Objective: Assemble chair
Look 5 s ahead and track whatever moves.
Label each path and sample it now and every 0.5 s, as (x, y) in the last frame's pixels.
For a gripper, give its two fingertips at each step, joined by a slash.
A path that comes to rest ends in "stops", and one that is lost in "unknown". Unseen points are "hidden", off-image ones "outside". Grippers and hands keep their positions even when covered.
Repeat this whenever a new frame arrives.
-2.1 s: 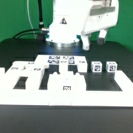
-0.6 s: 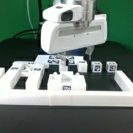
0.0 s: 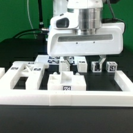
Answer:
white chair seat: (67, 83) (67, 83) (67, 83) (66, 83) (65, 83) (77, 84) (94, 85) (102, 85) stops
gripper: (72, 70)/(95, 69) (71, 76)/(94, 76) (69, 85)/(92, 84) (78, 84)/(83, 84) (80, 84)/(81, 84) (90, 85)/(91, 85) (109, 87)/(110, 87) (118, 88)/(119, 88) (109, 79)/(124, 78) (88, 62)/(113, 61) (86, 61)/(110, 60)

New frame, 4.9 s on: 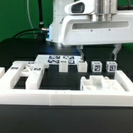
white chair leg: (82, 66) (82, 66) (82, 66) (82, 66) (82, 66) (82, 66) (82, 66) (82, 66) (82, 66) (81, 64) (81, 57)
gripper: (86, 60)/(110, 60) (77, 63)/(99, 63) (75, 64)/(96, 63) (74, 63)/(94, 62) (72, 61)/(91, 60) (71, 62)/(90, 61) (71, 64)/(90, 63) (71, 65)/(90, 65) (72, 67)/(88, 67) (76, 67)/(84, 67) (76, 57)/(85, 57)

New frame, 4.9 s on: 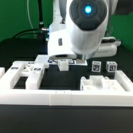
white chair leg: (81, 58) (81, 55) (82, 53) (86, 55) (94, 56) (102, 57) (115, 59) (119, 62) (117, 66) (116, 70) (118, 72)
gripper: (76, 60)/(84, 60) (76, 54)/(85, 53) (78, 47)/(88, 46) (78, 52)/(88, 51) (85, 51)/(96, 50) (93, 43)/(104, 43) (106, 44)/(117, 44) (115, 48)/(126, 48) (111, 56)/(121, 56) (113, 57)/(123, 57) (115, 59)/(125, 59)

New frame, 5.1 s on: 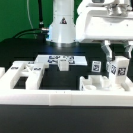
white chair seat: (101, 85) (101, 85) (100, 85) (100, 85) (100, 85) (100, 85) (100, 85) (100, 85) (102, 85) (106, 85) (108, 86)
white chair leg: (119, 72) (118, 74) (117, 74) (117, 74) (117, 74) (117, 74) (117, 74) (117, 74) (118, 75) (122, 75) (124, 75)
gripper: (114, 59)/(124, 59) (113, 62)/(124, 62) (109, 62)/(126, 62) (103, 55)/(127, 56) (102, 55)/(126, 55) (107, 59)/(130, 57) (103, 66)/(127, 63) (112, 66)/(123, 64) (112, 66)/(123, 65) (118, 66)/(130, 67) (121, 65)/(131, 68)

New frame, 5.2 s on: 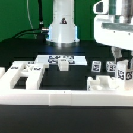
gripper: (121, 65)/(130, 68) (116, 64)/outside (114, 66)/outside (114, 67)/outside (115, 69)/outside (122, 68)/(132, 66) (120, 67)/(132, 67) (119, 67)/(131, 68) (120, 66)/(129, 69) (124, 66)/(128, 69) (122, 65)/outside

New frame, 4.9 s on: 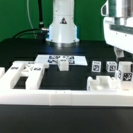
gripper: (122, 65)/outside (118, 66)/outside (115, 68)/outside (114, 70)/outside (119, 71)/outside (123, 72)/(132, 66) (129, 72)/(125, 65) (128, 71)/(122, 66) (125, 70)/(123, 67) (122, 69)/(126, 67) (121, 69)/(130, 68)

